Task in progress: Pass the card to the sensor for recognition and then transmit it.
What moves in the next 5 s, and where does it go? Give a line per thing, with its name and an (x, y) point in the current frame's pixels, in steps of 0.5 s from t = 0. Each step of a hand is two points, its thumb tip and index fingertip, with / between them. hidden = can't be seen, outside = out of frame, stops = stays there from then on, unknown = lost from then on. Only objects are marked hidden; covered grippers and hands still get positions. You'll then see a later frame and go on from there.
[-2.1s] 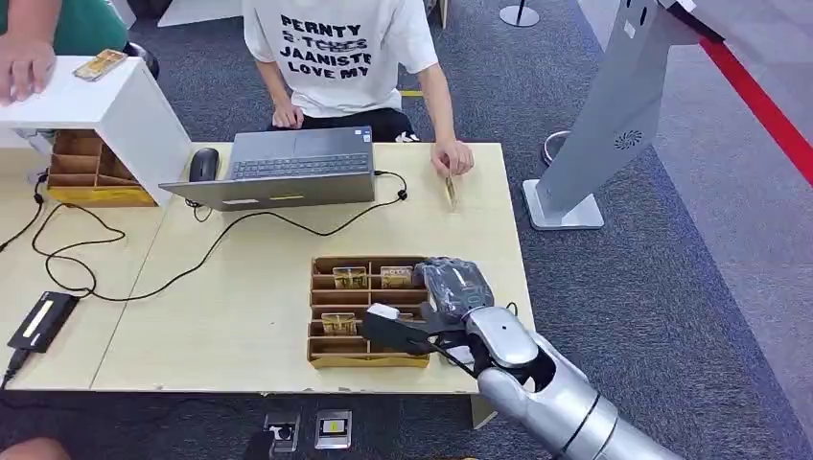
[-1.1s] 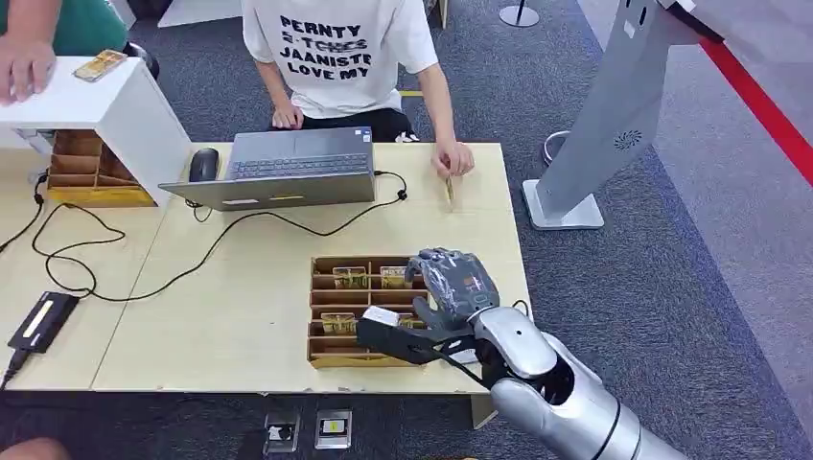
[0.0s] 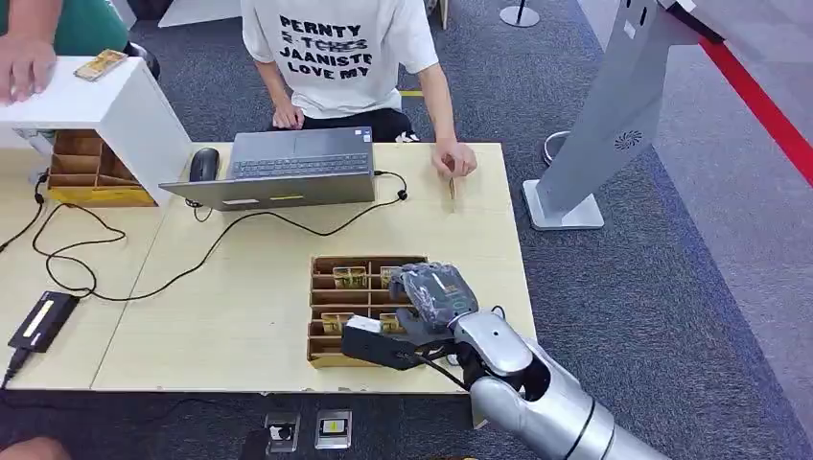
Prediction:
yellow printed card: (452, 191) (448, 191) (450, 200) (448, 202) (447, 204) (444, 201) (439, 186) (429, 180) (420, 180) (415, 178) (423, 198)
grey gloved robot hand: (399, 313)/(391, 290) (403, 315)/(395, 295) (406, 323)/(399, 300) (408, 324)/(400, 301) (411, 324)/(403, 301) (415, 321)/(406, 300) (417, 320)/(409, 299) (411, 325)/(402, 302) (402, 329)/(393, 307) (395, 330)/(386, 309) (394, 329)/(384, 308)
human hand on the right: (448, 177)/(457, 174) (447, 174)/(456, 174) (450, 177)/(460, 177) (438, 186)/(454, 189) (434, 193)/(457, 197) (438, 189)/(464, 193) (437, 172)/(453, 179) (428, 167)/(440, 178) (423, 169)/(432, 180) (425, 170)/(429, 178) (436, 194)/(440, 201)
human hand on the left: (302, 122)/(295, 127) (302, 122)/(295, 127) (302, 122)/(295, 127) (302, 122)/(295, 127) (301, 121)/(293, 126) (297, 119)/(290, 124) (295, 117)/(288, 123) (293, 110)/(286, 115) (295, 101)/(286, 106) (299, 93)/(289, 98) (301, 91)/(291, 98)

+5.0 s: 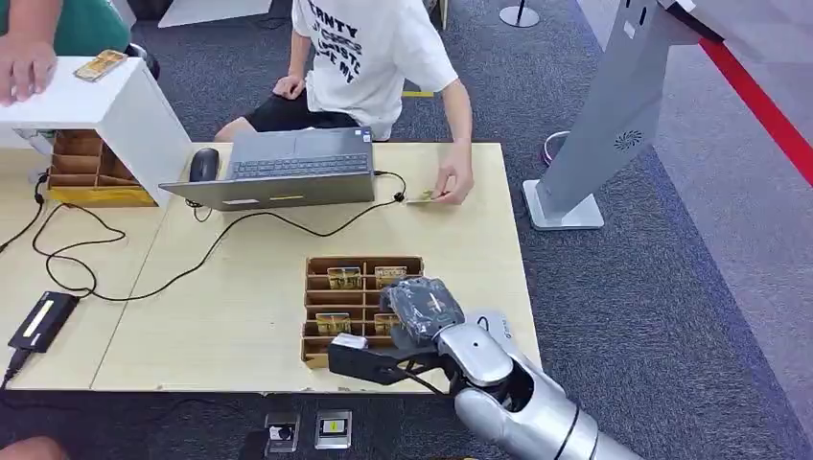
brown cardboard organizer: (363, 311) (363, 311) (363, 311) (363, 311) (363, 311) (364, 311) (369, 309) (380, 295) (385, 286) stops
yellow printed card: (391, 324) (391, 324) (391, 324) (391, 324) (391, 323) (391, 322) (397, 318) (408, 303) (419, 289) (427, 276) (434, 259)
yellow printed card: (423, 198) (417, 215) (416, 213) (415, 211) (415, 210) (417, 208) (419, 209) stops
yellow printed card: (390, 276) (390, 276) (390, 276) (390, 276) (390, 276) (390, 276) (395, 274) (404, 261) (410, 254) stops
yellow printed card: (344, 277) (344, 277) (344, 278) (343, 278) (343, 278) (343, 278) (348, 275) (361, 262) (367, 253) stops
yellow printed card: (333, 324) (333, 324) (333, 324) (333, 324) (333, 324) (333, 324) (337, 323) (349, 307) (354, 297) stops
grey gloved robot hand: (394, 329)/(384, 308) (396, 325)/(387, 304) (399, 327)/(390, 306) (402, 328)/(393, 308) (404, 327)/(396, 310) (404, 324)/(397, 311) (409, 320)/(403, 307) (421, 302)/(415, 287) (430, 286)/(423, 270) (436, 272)/(429, 257) (443, 255)/(437, 241)
human hand on the right: (436, 194)/(440, 201) (428, 213)/(434, 222) (427, 211)/(432, 219) (426, 209)/(431, 217) (422, 203)/(433, 216) (425, 199)/(438, 213) (430, 197)/(436, 207) (429, 195)/(434, 203) (431, 198)/(435, 207) (428, 210)/(429, 225) (420, 225)/(417, 249)
human hand on the left: (301, 91)/(291, 98) (300, 97)/(290, 102) (300, 102)/(290, 107) (300, 107)/(290, 112) stops

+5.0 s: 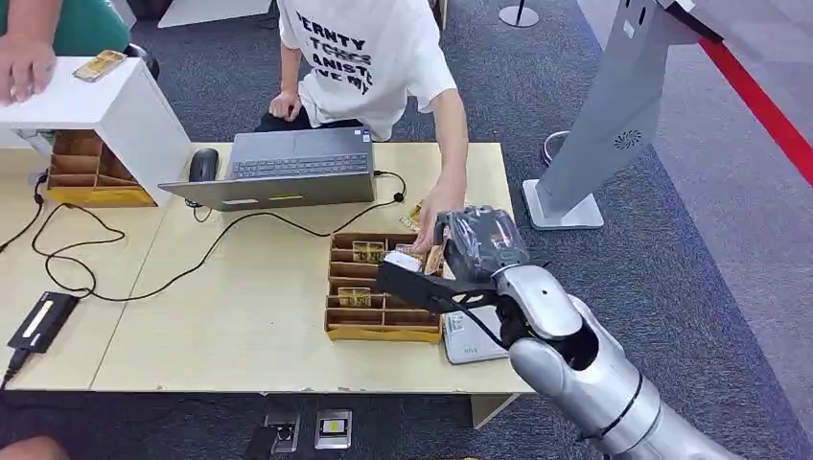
yellow printed card: (434, 259) (443, 203) (446, 178) (446, 165) (446, 154) (446, 148) hidden hidden (429, 186) (432, 193) (437, 198)
grey gloved robot hand: (443, 255)/(437, 241) (452, 202)/(445, 189) (453, 179)/(446, 166) (452, 169)/(444, 157) (451, 160)/(442, 148) (452, 158)/(444, 145) (438, 171)/(435, 108) (427, 179)/(429, 94) (419, 186)/(439, 96) (431, 192)/(462, 111) (491, 207)/(491, 131)
human hand on the right: (420, 225)/(417, 249) (418, 248)/(410, 259) (404, 258)/(409, 266) (415, 194)/(425, 203) (426, 143)/(439, 151) (433, 144)/(445, 145) (430, 159)/(443, 163) (426, 170)/(438, 175) (423, 178)/(434, 183) (426, 188)/(435, 191) (431, 194)/(441, 196)

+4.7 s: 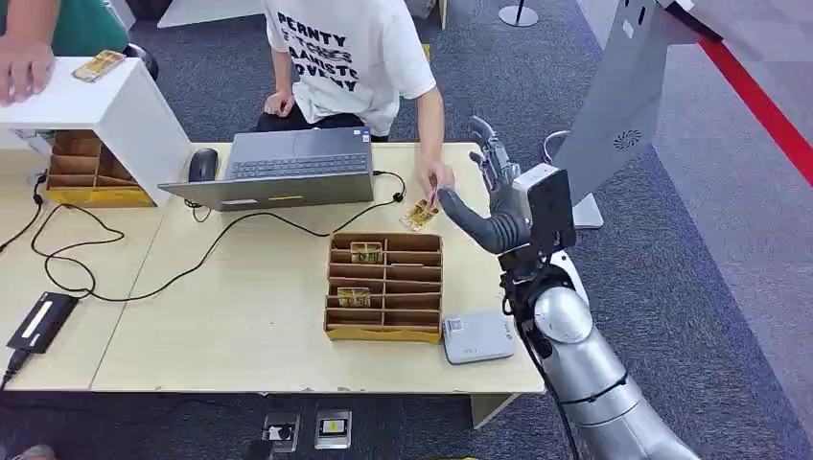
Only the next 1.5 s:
yellow printed card: (433, 198) (439, 198) (442, 195) (452, 192)
grey gloved robot hand: (442, 193)/(474, 119) (522, 215)/(504, 137) (585, 234)/(533, 154) (592, 254)/(532, 173)
human hand on the right: (428, 192)/(437, 194) (432, 194)/(442, 197) (434, 192)/(446, 196) (443, 189)/(456, 193)

